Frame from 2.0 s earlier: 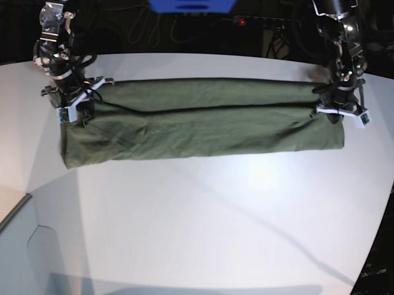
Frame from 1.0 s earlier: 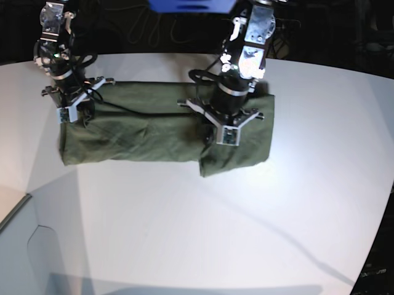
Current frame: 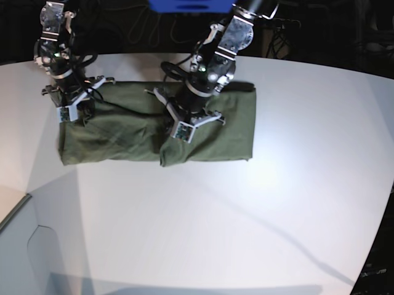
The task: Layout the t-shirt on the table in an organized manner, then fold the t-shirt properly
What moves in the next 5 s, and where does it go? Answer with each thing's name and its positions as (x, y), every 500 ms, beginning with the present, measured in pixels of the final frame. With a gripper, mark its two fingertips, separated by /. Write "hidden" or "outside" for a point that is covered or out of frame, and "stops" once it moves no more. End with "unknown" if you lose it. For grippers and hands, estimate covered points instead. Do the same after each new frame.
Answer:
green t-shirt: (158, 122) (158, 122) (158, 122) (158, 122) (158, 122) (160, 124) (164, 126) (168, 127) (186, 130) (200, 127) (202, 125)
robot's left gripper: (171, 130)/(168, 129) (161, 149)/(136, 137) (232, 149)/(207, 143) (202, 123)/(182, 116) (181, 138)/(161, 127) (293, 152)/(272, 152) (308, 139)/(288, 141) (299, 128)/(280, 130) (278, 128)/(259, 129) stops
robot's right gripper: (92, 112)/(91, 113) (92, 113)/(91, 113) (91, 125)/(79, 126) (82, 125)/(63, 124) (85, 120)/(67, 119) (87, 123)/(71, 121) (89, 124)/(87, 124) (90, 144)/(87, 144) (159, 145)/(156, 147) (206, 129)/(204, 131) (218, 125)/(216, 127)

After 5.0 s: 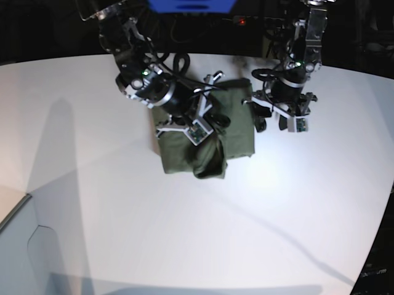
green t-shirt: (203, 125) (202, 125) (204, 123) (204, 122) (203, 122) (203, 122) (203, 122) (203, 121) (196, 129) (174, 126) (160, 119)
robot's left gripper: (280, 127)/(260, 129) (281, 127)/(261, 129) (300, 124)/(281, 126) (326, 116)/(307, 120) (325, 111)/(306, 115) (304, 113)/(278, 123) (265, 120)/(240, 129) (249, 119)/(233, 124) (240, 133)/(237, 134) (201, 153)/(199, 150) (165, 149)/(165, 145)
robot's right gripper: (219, 125)/(217, 126) (237, 115)/(232, 120) (242, 129)/(237, 135) (183, 143)/(177, 146) (170, 151)/(164, 153) (134, 163)/(128, 165) (116, 154)/(110, 155) (115, 150)/(109, 152) (107, 146)/(101, 147) (61, 139)/(56, 139) (55, 132)/(49, 131)

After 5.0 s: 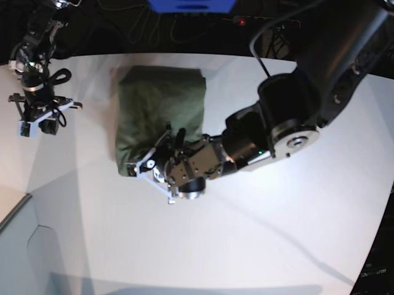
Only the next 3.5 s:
green t-shirt: (160, 119) (161, 118) (162, 120) (159, 128) stops
robot's left gripper: (166, 148)/(165, 144) (166, 161)/(165, 144) (169, 183)/(165, 160) (166, 204)/(157, 180) (281, 175)/(278, 173) (332, 45)/(332, 45) (296, 9)/(296, 9) (286, 8)/(286, 8)
robot's right gripper: (55, 133)/(49, 132) (55, 130)/(49, 129) (58, 126)/(52, 125) (90, 103)/(84, 103) (73, 74)/(71, 74) (90, 27)/(89, 27) (122, 2)/(121, 2) outside

